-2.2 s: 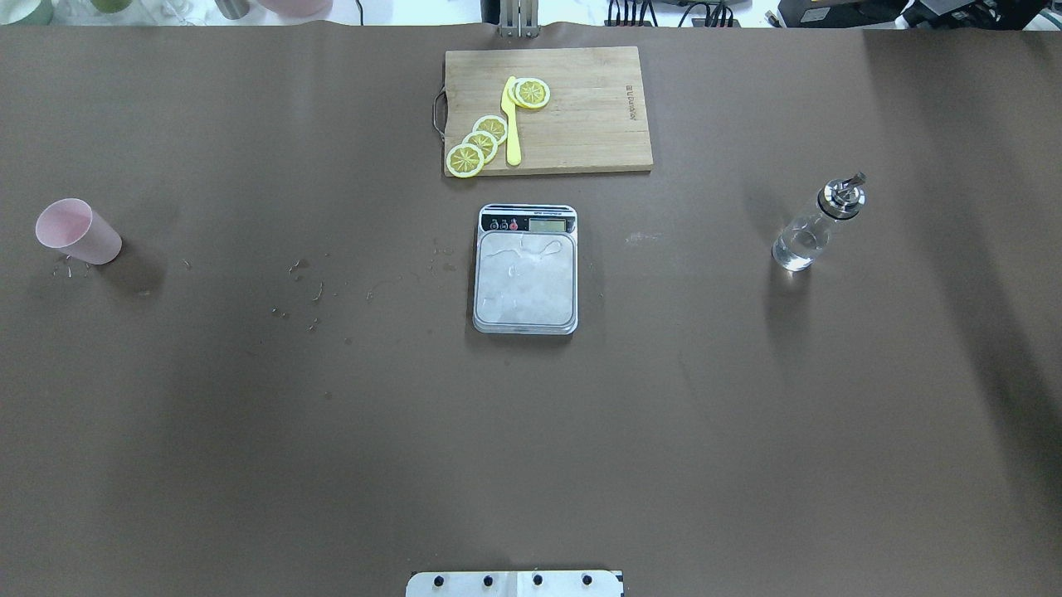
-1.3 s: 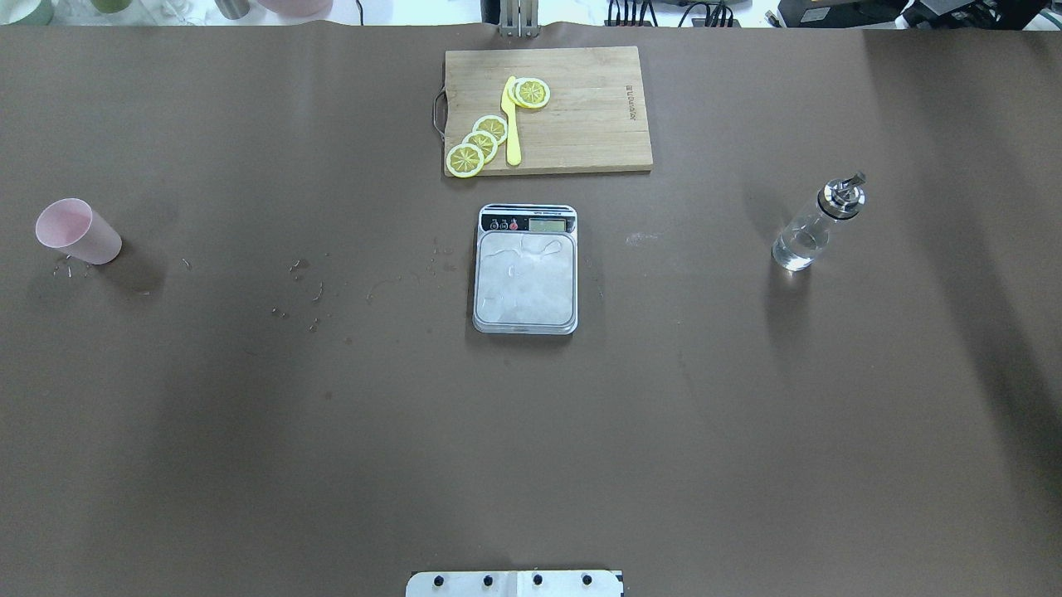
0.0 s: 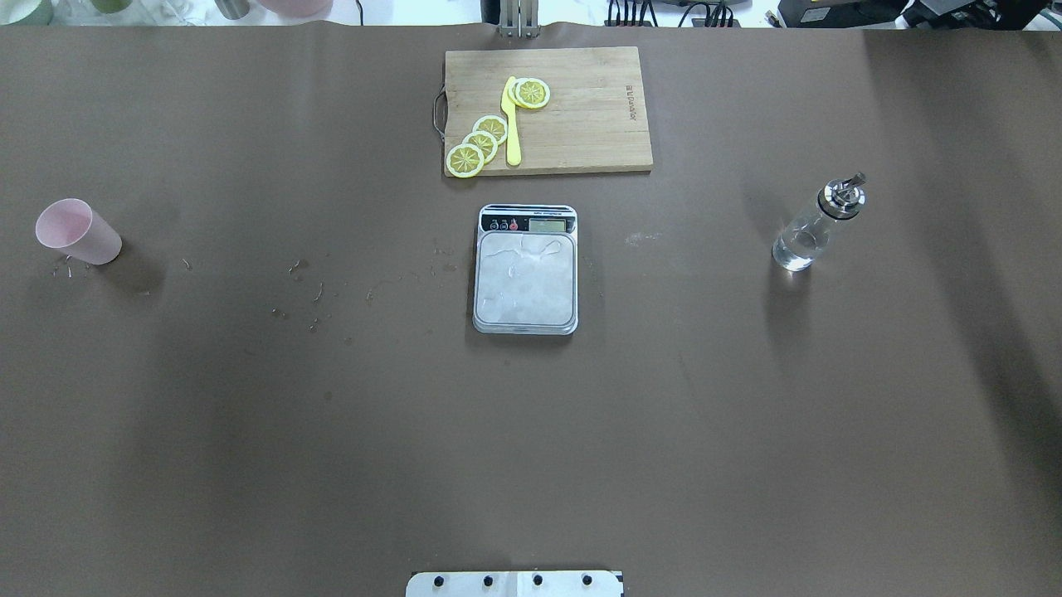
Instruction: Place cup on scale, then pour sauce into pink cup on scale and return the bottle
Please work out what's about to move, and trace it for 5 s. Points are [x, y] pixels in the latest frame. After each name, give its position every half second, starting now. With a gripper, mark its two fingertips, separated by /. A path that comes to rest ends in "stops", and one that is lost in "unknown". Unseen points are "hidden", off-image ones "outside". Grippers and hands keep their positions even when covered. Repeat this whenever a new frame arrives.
robot's left gripper: outside outside outside [12, 159]/[58, 183] [23, 169]/[67, 195] [16, 182]/[59, 208] [15, 187]/[57, 212] [19, 195]/[54, 216] [21, 199]/[53, 219] [37, 203]/[63, 218] [54, 216]/[69, 224]

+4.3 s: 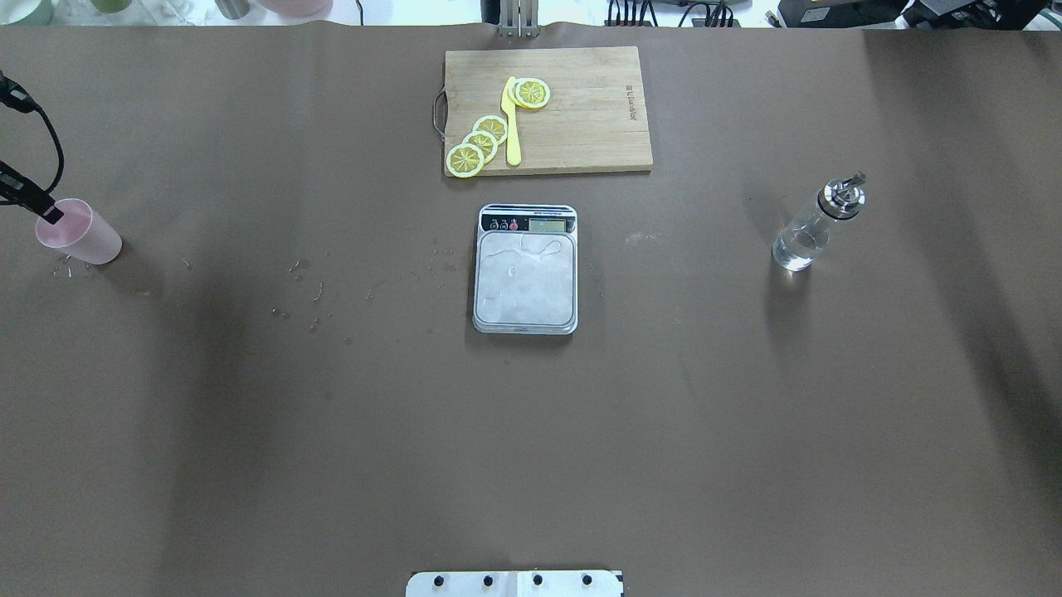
pink plastic cup: [78, 232] [88, 224] [99, 216] [123, 210] [248, 222] [370, 241] [458, 284] [511, 271] [528, 263] stops
robot's left gripper: [27, 200]/[57, 218] [49, 212]/[67, 222] [66, 222]/[68, 223] [102, 196]/[103, 197] [229, 187]/[231, 187] [344, 234]/[346, 235] [434, 281]/[436, 281] [488, 266]/[490, 266] [503, 257]/[504, 257] stops

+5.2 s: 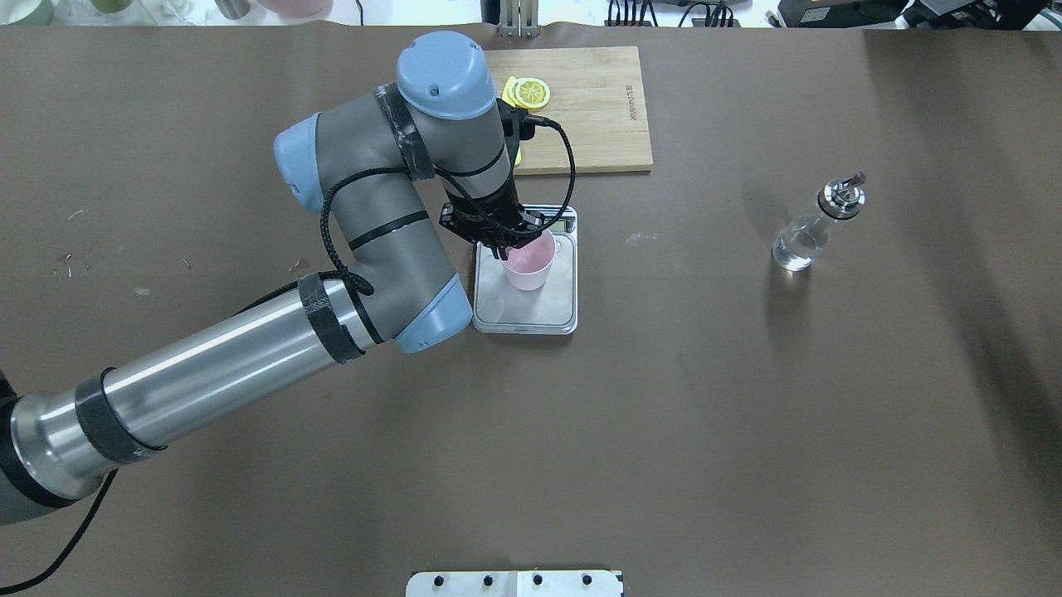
robot's left gripper: [502, 251]/[504, 252] [491, 248]/[519, 251] [471, 225]/[535, 231] [375, 172]/[438, 170] [161, 104]/[223, 113] outside/[41, 100] outside outside outside outside outside
robot's right gripper: outside outside outside outside outside [1020, 240]/outside [995, 248]/[1044, 232] [945, 263]/[992, 246] [904, 288]/[948, 269] [870, 297]/[912, 274] [835, 299]/[880, 272]

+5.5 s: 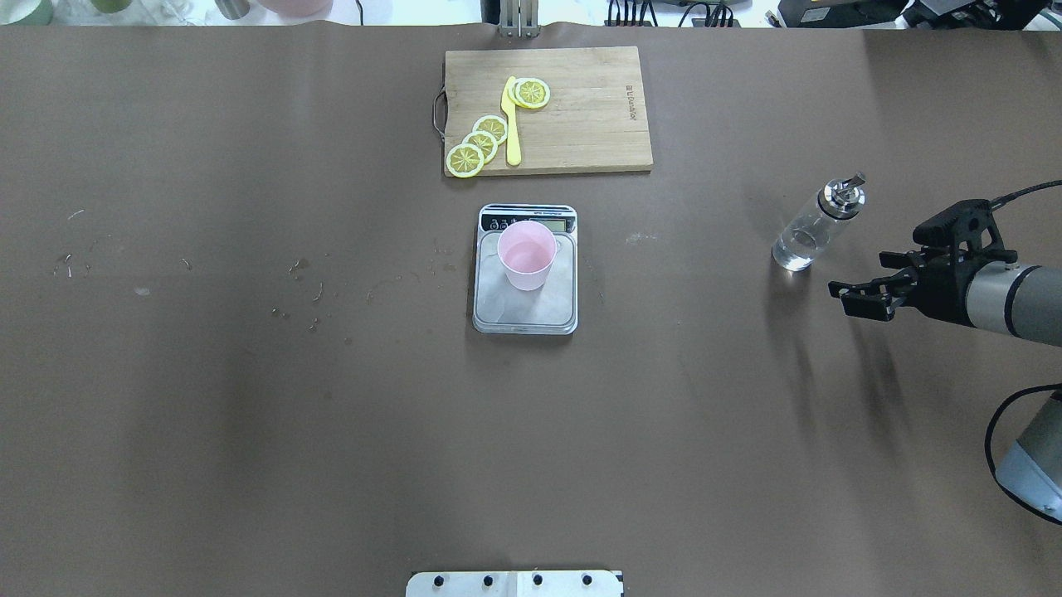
clear glass bottle with metal spout: [816, 226] [816, 226] [816, 226] [816, 226] [816, 226] [817, 224] [817, 222] [818, 218] [818, 212] [808, 208] [785, 179]
robot's right gripper: [830, 288]/[877, 260] [818, 270]/[866, 242] [809, 261]/[858, 234] [808, 258]/[856, 231] [802, 245]/[852, 218] [805, 233]/[855, 207] [801, 229]/[851, 203] [794, 224]/[840, 200] [790, 218]/[824, 201] [780, 215]/[814, 197] [757, 191]/[797, 169]

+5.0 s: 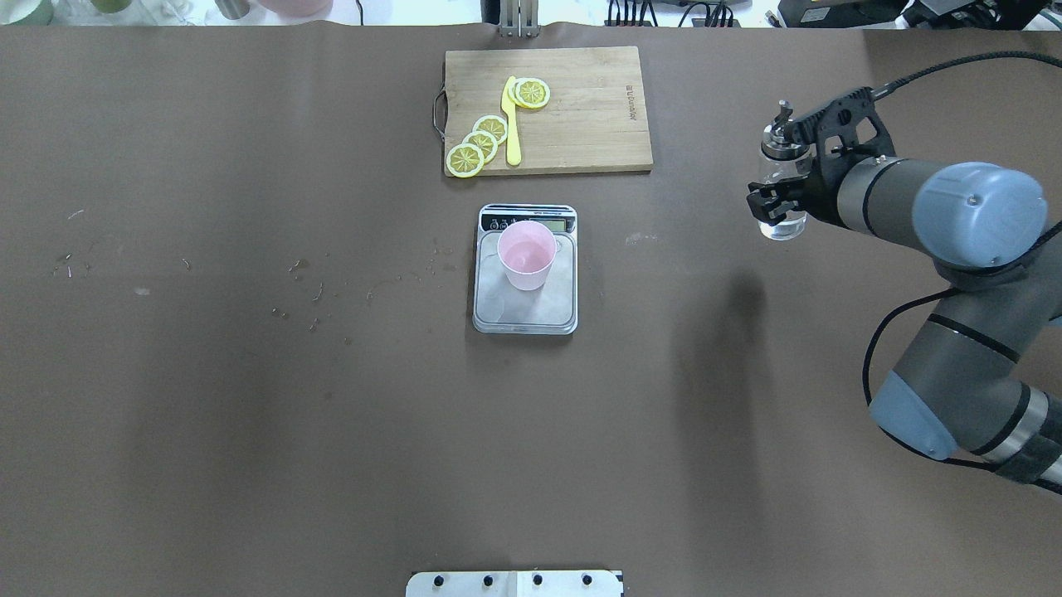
clear glass bottle with metal spout: [783, 177] [748, 184] [722, 191] [699, 199] [681, 209] [682, 220] [672, 233] [658, 228] [658, 219] [670, 215] [671, 226]
robot's right gripper: [754, 191]/[794, 168] [705, 203]/[748, 174] [682, 208]/[723, 173] [672, 217]/[709, 179] [670, 224]/[704, 183] [660, 241]/[689, 199] [657, 252]/[680, 210] [645, 246]/[664, 202] [648, 236]/[664, 190] [664, 233]/[677, 187] [666, 244]/[676, 199]

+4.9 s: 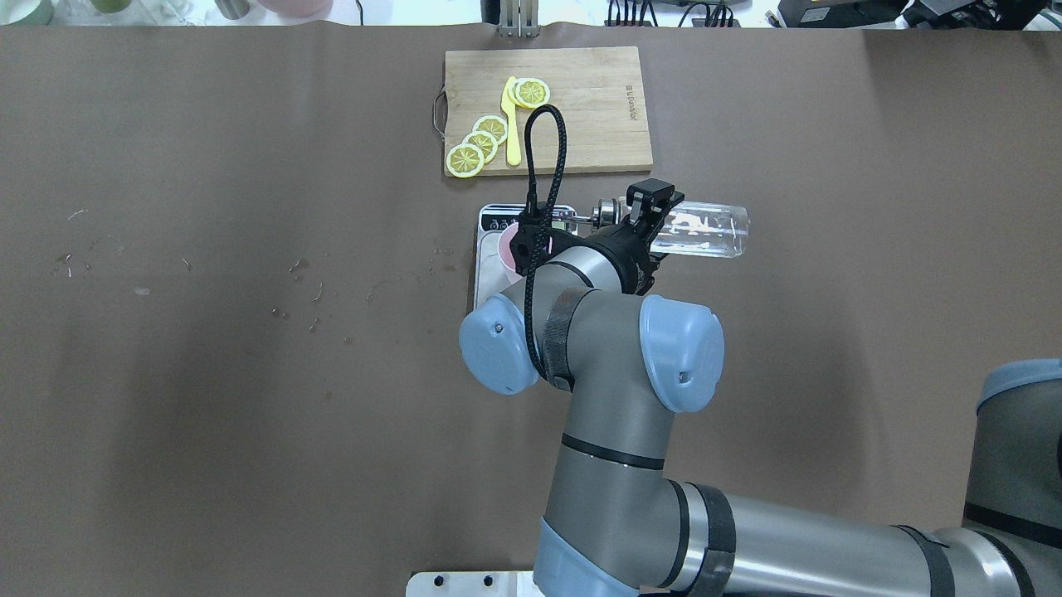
clear glass bottle with metal spout: [670, 226] [673, 227] [675, 232] [679, 231] [676, 227] [667, 220] [658, 213] [681, 193] [719, 167] [757, 141] [803, 134]
robot's right gripper: [666, 243]/[676, 197] [671, 245]/[679, 199] [675, 250]/[680, 204] [680, 249]/[684, 203] [680, 245]/[683, 199] [674, 241]/[681, 196] [648, 231]/[663, 187] [654, 217]/[683, 178] [689, 188]/[725, 153] [729, 156]/[771, 129] [770, 146]/[814, 127]

